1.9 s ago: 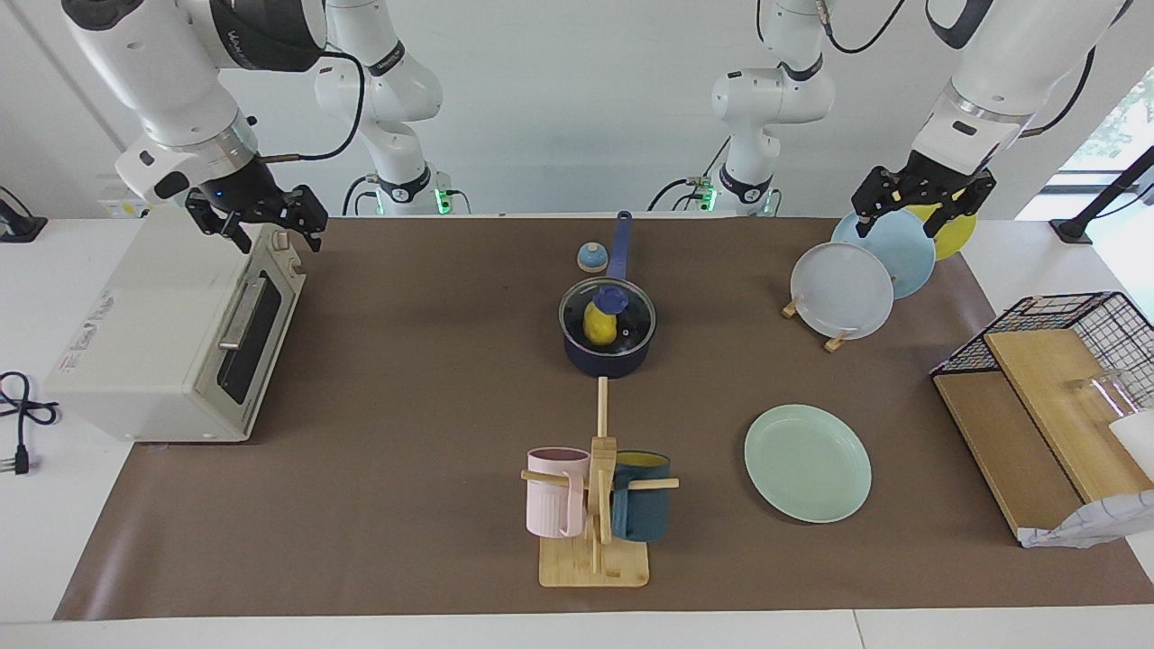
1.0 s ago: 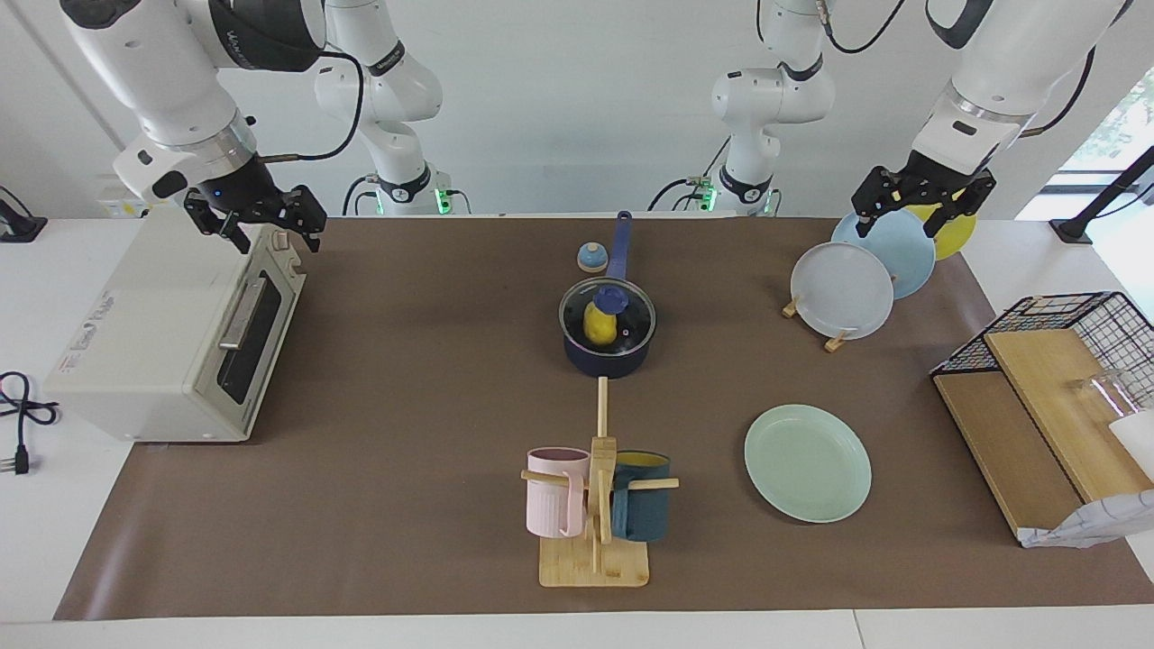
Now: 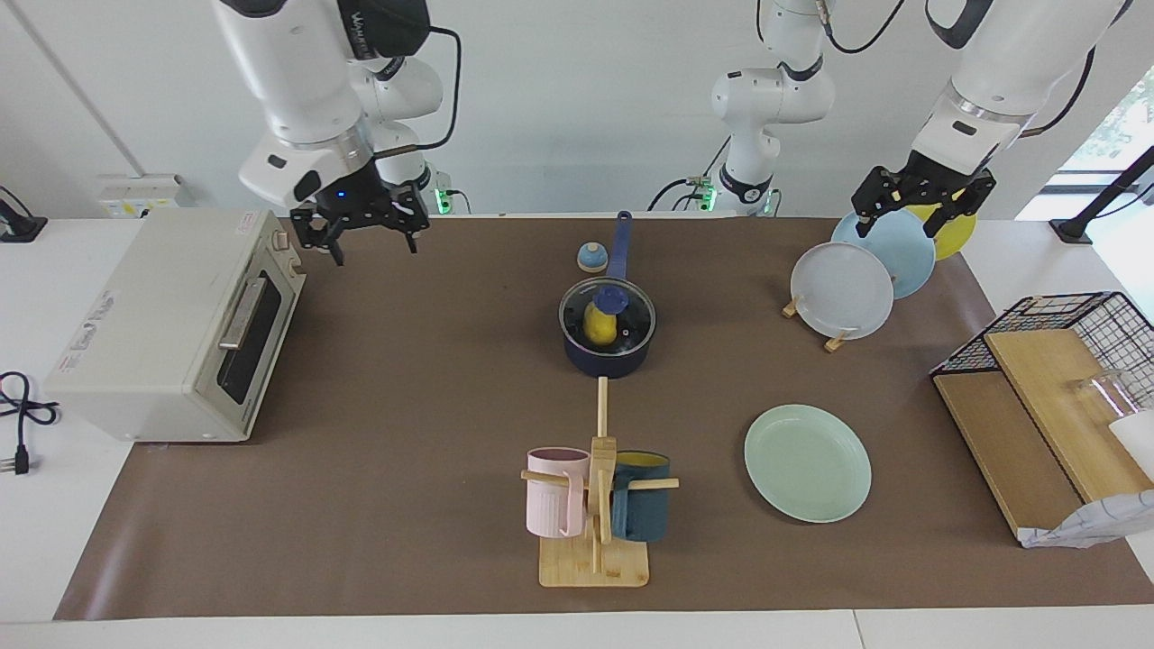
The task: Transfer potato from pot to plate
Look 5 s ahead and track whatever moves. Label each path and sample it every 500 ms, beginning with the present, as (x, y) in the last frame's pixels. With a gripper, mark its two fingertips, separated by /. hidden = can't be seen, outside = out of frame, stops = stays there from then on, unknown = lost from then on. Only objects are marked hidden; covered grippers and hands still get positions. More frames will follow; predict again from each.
glass pot lid with blue knob: (608, 315) (608, 315) (608, 315) (608, 315) (608, 315) (608, 315) (608, 315) (609, 315) (594, 317) (509, 341) (408, 369)
robot's left gripper: (866, 232)/(929, 231) (866, 232)/(929, 231) (866, 232)/(929, 231) (866, 232)/(929, 231) (866, 232)/(929, 231) (866, 232)/(929, 231) (866, 232)/(929, 231) (865, 232)/(928, 231) (864, 233)/(926, 232) (854, 239)/(917, 238) (701, 270)/(758, 266)
robot's right gripper: (343, 260)/(411, 249) (504, 246)/(566, 238) (586, 283)/(639, 275) (589, 298)/(637, 289) (589, 302)/(634, 293) (586, 312)/(633, 303) (590, 314)/(631, 306) (597, 315)/(630, 309) (592, 309)/(626, 303) (493, 345)/(531, 339) (363, 360)/(402, 351)

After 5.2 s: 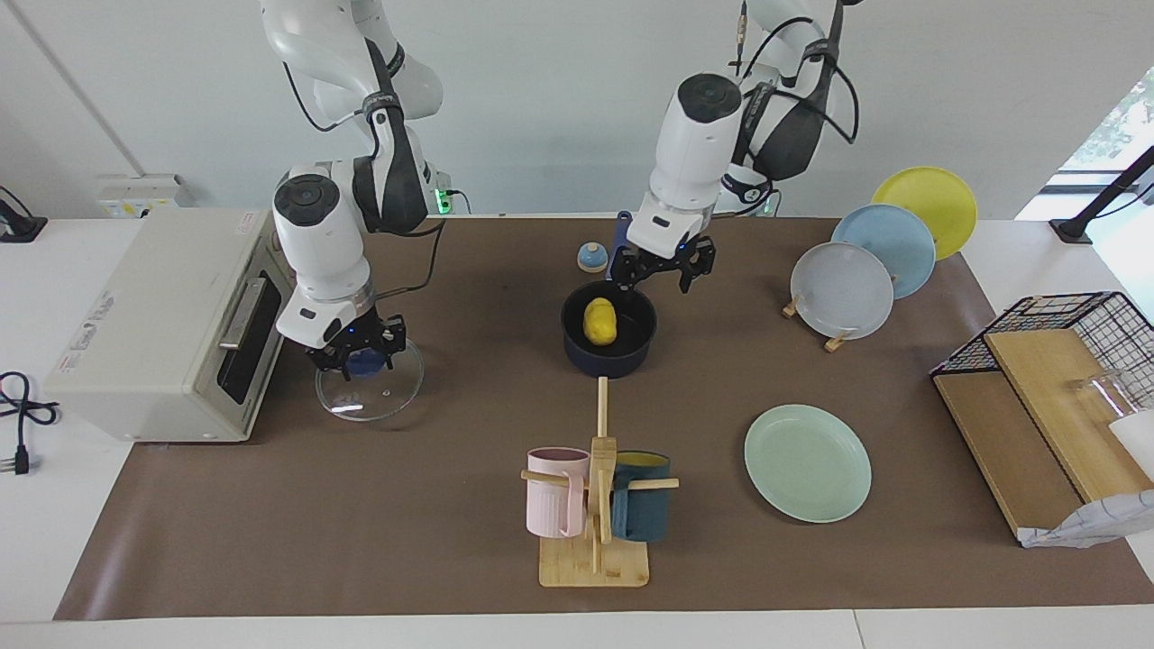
yellow potato: (600, 323) (601, 324) (602, 326) (602, 326) (602, 326) (602, 326) (602, 326) (653, 322) (754, 345) (822, 405) (831, 463)
robot's left gripper: (632, 296)/(683, 288) (597, 332)/(644, 321) (589, 338)/(634, 326) (588, 335)/(631, 321) (579, 329)/(621, 314) (585, 329)/(615, 318) (588, 329)/(614, 320) (637, 320)/(666, 309) (774, 335)/(805, 327) (813, 410)/(844, 405) (823, 464)/(854, 461)
robot's right gripper: (350, 376)/(388, 366) (342, 380)/(378, 372) (340, 386)/(376, 378) (339, 391)/(375, 383) (327, 392)/(380, 381) (290, 325)/(353, 320) (272, 274)/(338, 271) (272, 264)/(338, 262) stops

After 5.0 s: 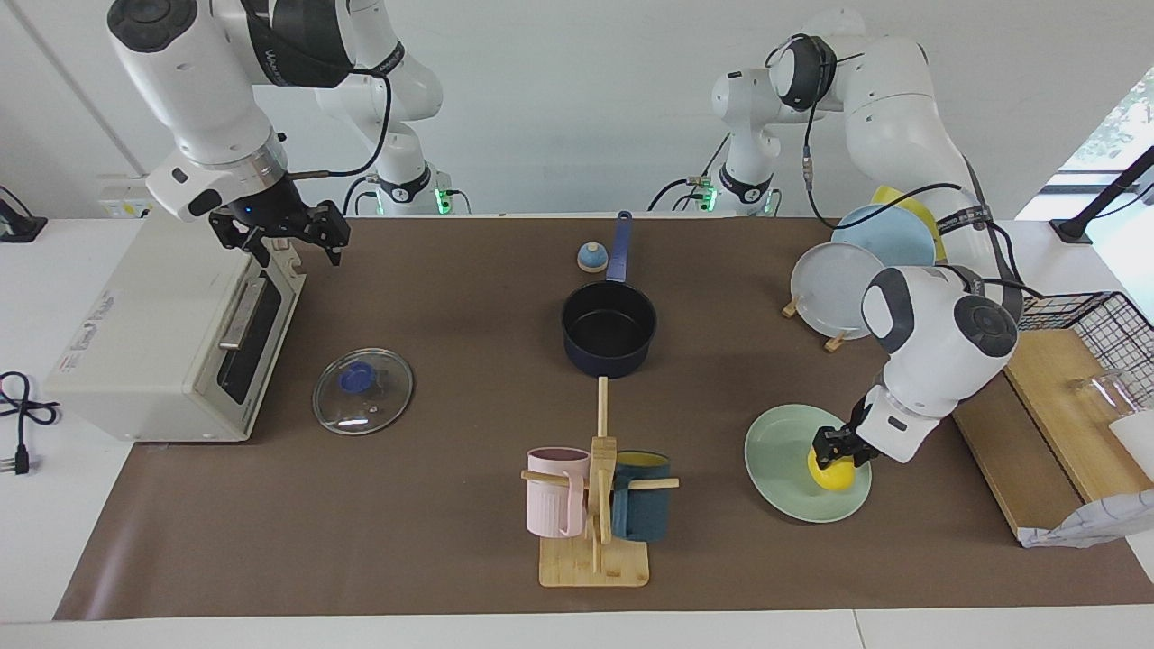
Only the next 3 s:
robot's left gripper: (824, 463)/(855, 460) (815, 469)/(846, 467) (818, 451)/(870, 448) (866, 359)/(924, 355) (876, 262)/(937, 260) (859, 242)/(918, 239) (865, 232)/(926, 229)

